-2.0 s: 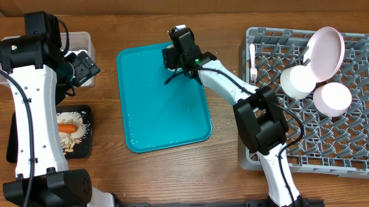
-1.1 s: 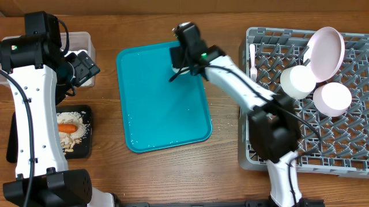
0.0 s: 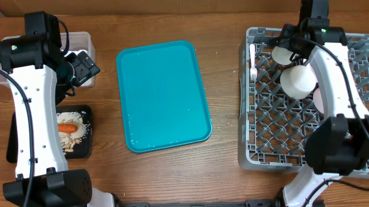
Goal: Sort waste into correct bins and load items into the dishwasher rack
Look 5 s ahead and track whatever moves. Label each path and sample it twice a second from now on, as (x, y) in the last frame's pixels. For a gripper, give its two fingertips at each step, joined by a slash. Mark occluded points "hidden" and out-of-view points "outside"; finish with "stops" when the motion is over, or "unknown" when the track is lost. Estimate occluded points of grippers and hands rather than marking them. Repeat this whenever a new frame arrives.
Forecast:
small white cup: (283, 54) (277, 60) (278, 61) hidden (278, 61) (278, 61) (278, 61) (278, 62) (277, 63) (276, 64) hidden
robot's right gripper: (282, 39)/(299, 45) (272, 44)/(299, 52) (278, 44)/(306, 56) (240, 76)/(264, 81) (238, 90)/(254, 94) (241, 97)/(249, 99) (244, 100)/(247, 100) (245, 102)/(249, 102) (247, 106)/(250, 106) (243, 101)/(262, 102) (220, 84)/(238, 83)

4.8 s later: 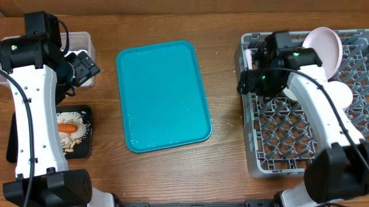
robot's right gripper: (237, 89)/(255, 90) (195, 91)/(217, 88) (196, 95)/(214, 94) (197, 97)/(207, 96) (202, 101)/(205, 101) (203, 104)/(205, 104) (203, 103)/(215, 104) (213, 96)/(242, 98) (295, 150)/(327, 155) (311, 176)/(341, 179) (285, 127)/(317, 129)

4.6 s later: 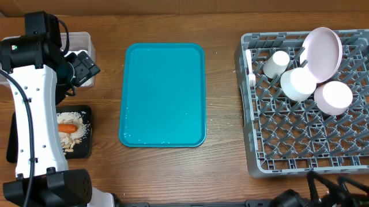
robot's right gripper: (310, 174)/(341, 177) (281, 121)/(312, 122) (265, 114)/(292, 110) (258, 118)/(286, 116) stops

